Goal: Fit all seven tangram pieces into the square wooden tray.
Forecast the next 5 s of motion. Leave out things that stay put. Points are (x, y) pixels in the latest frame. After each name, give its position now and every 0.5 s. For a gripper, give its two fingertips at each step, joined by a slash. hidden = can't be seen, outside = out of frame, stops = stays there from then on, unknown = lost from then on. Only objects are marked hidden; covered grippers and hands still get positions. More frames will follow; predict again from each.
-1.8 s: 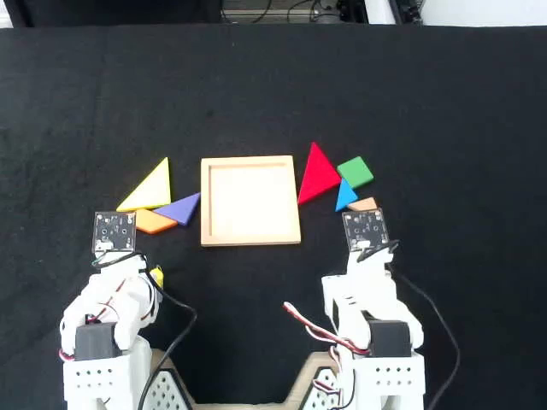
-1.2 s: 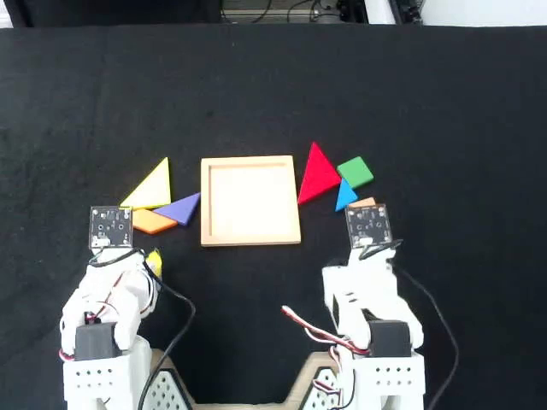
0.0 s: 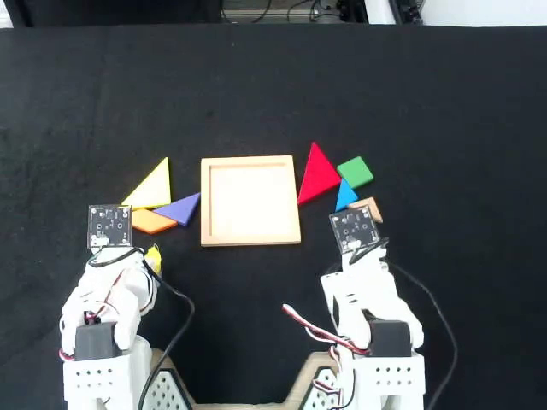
red large triangle: (318, 176) (318, 176) (318, 176) (318, 176) (318, 176) (318, 176) (317, 185) (315, 202) stops
blue small triangle: (345, 196) (345, 196) (345, 196) (345, 196) (345, 196) (345, 196) (346, 196) (347, 196) (347, 196) (347, 196) (362, 205)
tan small triangle: (368, 208) (368, 208) (368, 208) (368, 208) (368, 208) (368, 208) (368, 208) (368, 208) (368, 208) (369, 208) (379, 219)
right gripper: (334, 267)/(349, 262) (338, 228)/(354, 223) (342, 173)/(360, 169) (343, 130)/(362, 127) (325, 142)/(346, 138) (314, 162)/(340, 155) (305, 180)/(336, 167) (302, 195)/(335, 174) (319, 187)/(343, 171) (335, 182)/(350, 170) (353, 193)/(368, 183)

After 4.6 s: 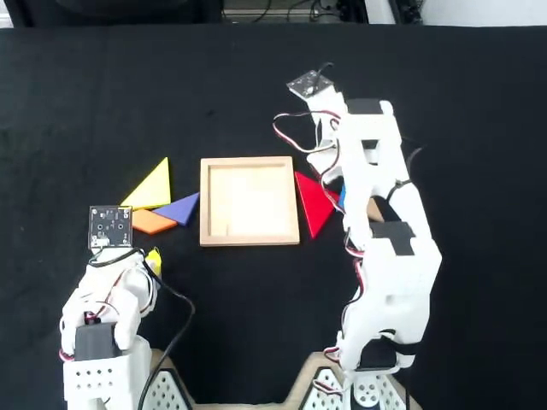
red large triangle: (315, 202) (315, 203) (315, 203) (315, 203) (315, 203) (315, 203) (315, 203) (316, 203) (318, 202) (320, 202) (295, 203)
blue small triangle: (348, 196) (365, 207) (376, 213) stops
tan small triangle: (369, 208) (381, 222) (389, 230) (390, 231) (391, 231) hidden hidden hidden hidden hidden hidden
right gripper: (336, 183)/(350, 172) (358, 196)/(373, 186) (357, 203)/(378, 195) (323, 203)/(357, 196) (302, 204)/(343, 197) (300, 207)/(341, 197) (299, 209)/(338, 198) (300, 207)/(339, 196) (303, 204)/(340, 194) (306, 202)/(341, 191) (287, 207)/(311, 188)

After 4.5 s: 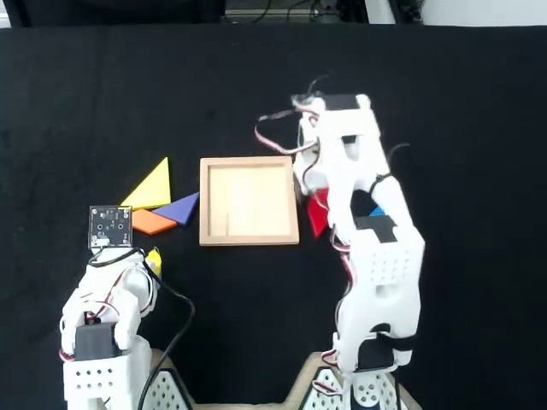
red large triangle: (320, 202) (295, 203) (270, 204) (244, 205) (246, 206) (248, 208) (249, 208) (250, 208) (250, 208) (250, 217) (249, 225)
right gripper: (306, 202)/(341, 191) (287, 207)/(311, 188) (267, 212)/(280, 185) (248, 217)/(250, 182) (248, 218)/(251, 183) (249, 220)/(252, 183) (249, 212)/(254, 180) (249, 190)/(258, 170) (250, 184)/(260, 169) (253, 194)/(262, 178) (255, 179)/(265, 163)

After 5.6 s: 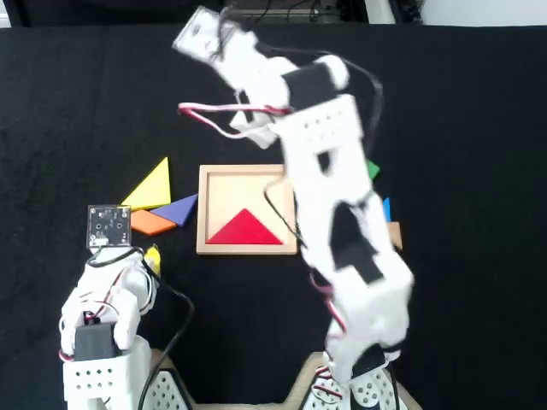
yellow large triangle: (151, 190) (151, 190) (151, 190) (151, 190) (151, 190) (145, 187) (133, 178) stops
left gripper: (137, 253)/(154, 249) (127, 244)/(144, 239) (133, 233)/(152, 234) (139, 205)/(160, 215) (136, 186)/(164, 204) (134, 177)/(167, 196) (122, 162)/(163, 173) (118, 163)/(170, 162) (118, 174)/(168, 175) (117, 174)/(166, 176) (116, 171)/(163, 173)
right gripper: (256, 139)/(269, 126) (301, 186)/(315, 174) (326, 226)/(340, 218) (328, 235)/(343, 229) stops

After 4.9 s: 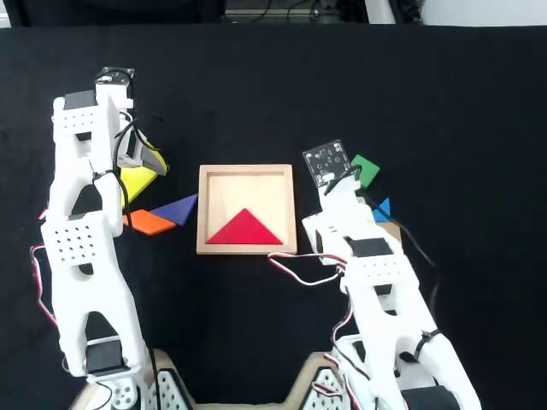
yellow large triangle: (132, 175) (124, 177) (97, 186) (91, 189) (91, 189) (91, 189) (120, 168) (137, 154) (142, 150) (147, 149) (153, 157)
left gripper: (116, 172)/(165, 174) (116, 168)/(157, 170) (115, 165)/(146, 170) (56, 153)/(85, 162) (46, 186)/(70, 220) (72, 180)/(90, 236) (104, 161)/(125, 213) (113, 144)/(137, 182) (106, 129)/(133, 149) (101, 123)/(128, 132) (109, 152)/(131, 171)

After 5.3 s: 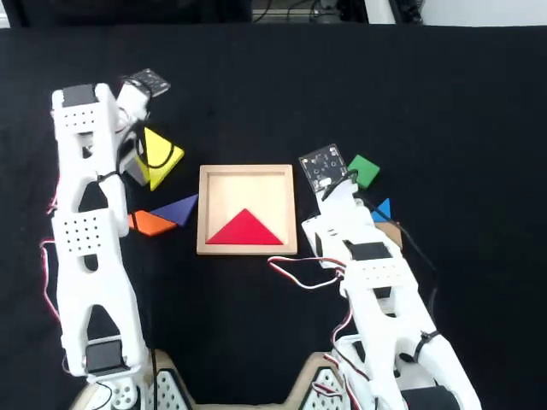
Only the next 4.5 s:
left gripper: (122, 163)/(144, 184) (115, 125)/(150, 124) (134, 149)/(175, 149) (142, 156)/(191, 152) (143, 154)/(199, 144) (148, 161)/(199, 153) (147, 161)/(198, 152) (146, 158)/(197, 146) (146, 155)/(197, 140) (145, 155)/(193, 149)

